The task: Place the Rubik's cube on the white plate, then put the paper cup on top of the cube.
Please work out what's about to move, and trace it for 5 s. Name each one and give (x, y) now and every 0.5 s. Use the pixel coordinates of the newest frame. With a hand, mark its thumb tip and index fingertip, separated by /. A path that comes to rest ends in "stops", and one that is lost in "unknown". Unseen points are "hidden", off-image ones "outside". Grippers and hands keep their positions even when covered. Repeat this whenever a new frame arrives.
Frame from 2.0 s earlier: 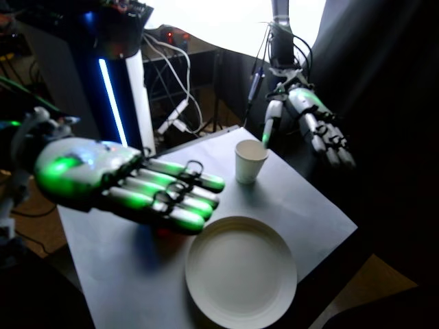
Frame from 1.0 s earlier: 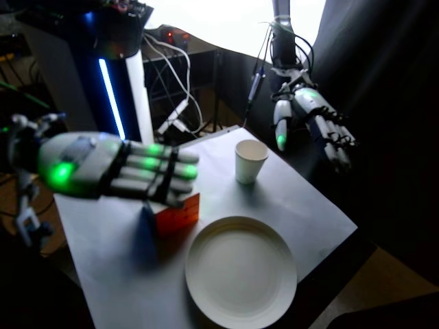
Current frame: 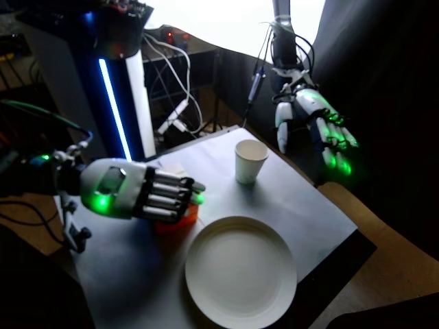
Rubik's cube: (171, 202) (194, 214) (217, 226) (239, 242) (250, 263) stops
left robot hand: (158, 180)/(204, 188) (180, 190)/(232, 199) (202, 201)/(259, 209) (224, 214)/(285, 230) (230, 228)/(289, 258) (234, 208)/(299, 230) (151, 194)/(220, 206) (120, 197)/(165, 215) (139, 195)/(169, 213) stops
right robot hand: (283, 153)/(333, 167) (285, 153)/(333, 167) (286, 153)/(334, 167) (289, 154)/(338, 168) (287, 156)/(332, 169) (285, 153)/(331, 169) (279, 147)/(322, 158) (250, 130)/(301, 141) (233, 134)/(277, 152) (233, 146)/(270, 171) (237, 144)/(261, 173)

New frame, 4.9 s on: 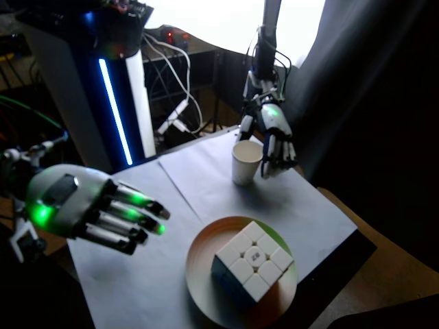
white paper cup: (246, 162) (238, 156) (250, 141) (270, 151) (294, 177) (306, 206) (294, 218) (273, 224) (278, 227) (283, 229) (282, 232)
right robot hand: (237, 145)/(264, 176) (235, 139)/(250, 162) (246, 123)/(263, 144) (262, 128)/(286, 154) (282, 145)/(314, 183) (295, 171)/(329, 213) (289, 179)/(318, 225) (273, 189)/(295, 237) (277, 193)/(299, 240) (282, 196)/(305, 242) (282, 198)/(304, 247)

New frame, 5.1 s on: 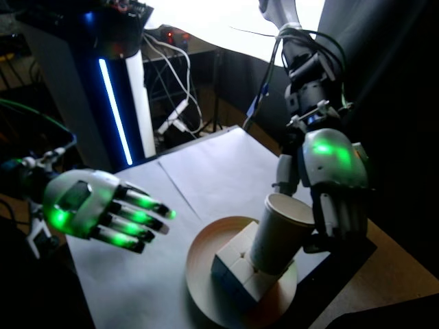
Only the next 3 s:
white paper cup: (281, 233) (279, 232) (276, 230) (271, 230) (268, 231) (251, 234) (251, 234)
right robot hand: (281, 199)/(304, 248) (280, 198)/(302, 246) (278, 197)/(306, 257) (275, 200)/(311, 267) (272, 206)/(313, 272) (274, 209)/(317, 271) (281, 187)/(336, 234)

